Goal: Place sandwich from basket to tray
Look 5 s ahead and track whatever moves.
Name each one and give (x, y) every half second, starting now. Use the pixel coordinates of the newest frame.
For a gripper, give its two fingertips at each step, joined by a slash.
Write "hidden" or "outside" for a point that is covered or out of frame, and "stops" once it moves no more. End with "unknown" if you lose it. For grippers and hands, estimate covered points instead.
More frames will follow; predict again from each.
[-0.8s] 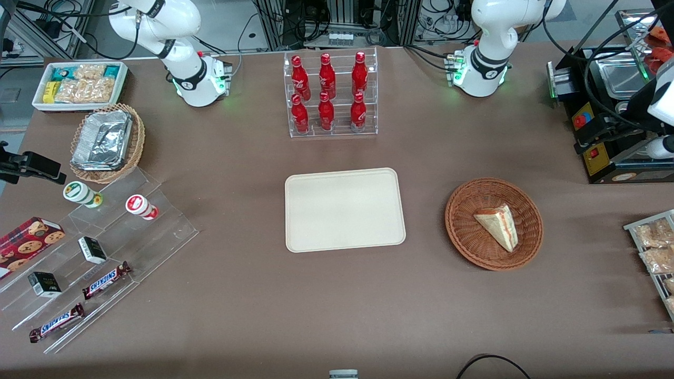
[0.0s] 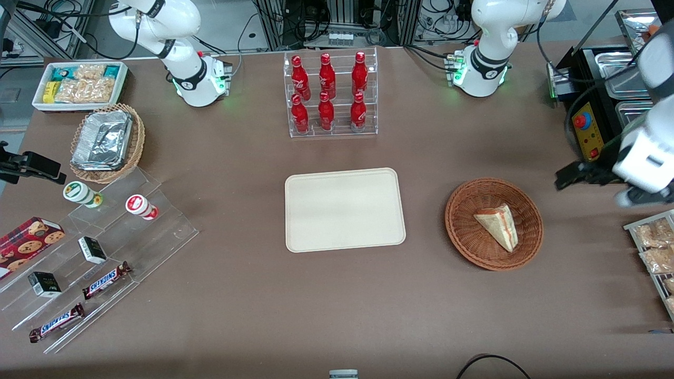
triangular sandwich: (499, 225) (499, 225) (499, 225) (500, 228) (503, 231) (498, 223) (431, 206) (365, 202) (345, 209) (341, 213) (339, 213)
gripper: (557, 188)/(596, 183) (516, 212)/(543, 198) (500, 213)/(522, 197) (489, 221)/(509, 206) (495, 229)/(505, 222) (510, 215)/(516, 211) (421, 187)/(428, 185) (353, 180)/(359, 180) (340, 195)/(346, 195) (337, 202)/(343, 202) (329, 203)/(350, 202)

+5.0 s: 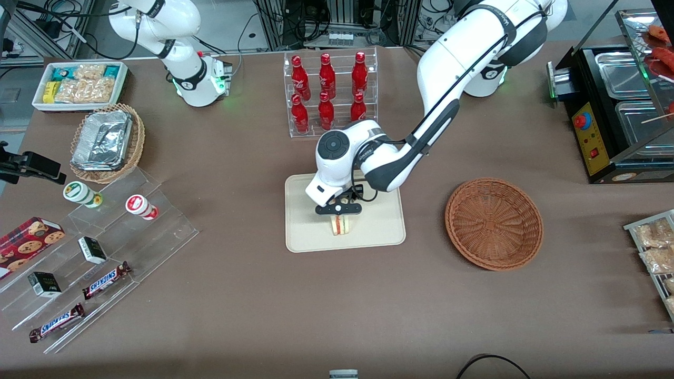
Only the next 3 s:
gripper: (328, 203)/(351, 202) (322, 203)/(353, 198) (408, 194)/(443, 176) (503, 178)/(544, 166) (556, 163)/(600, 160) (555, 170)/(600, 169) (568, 170)/(614, 171)

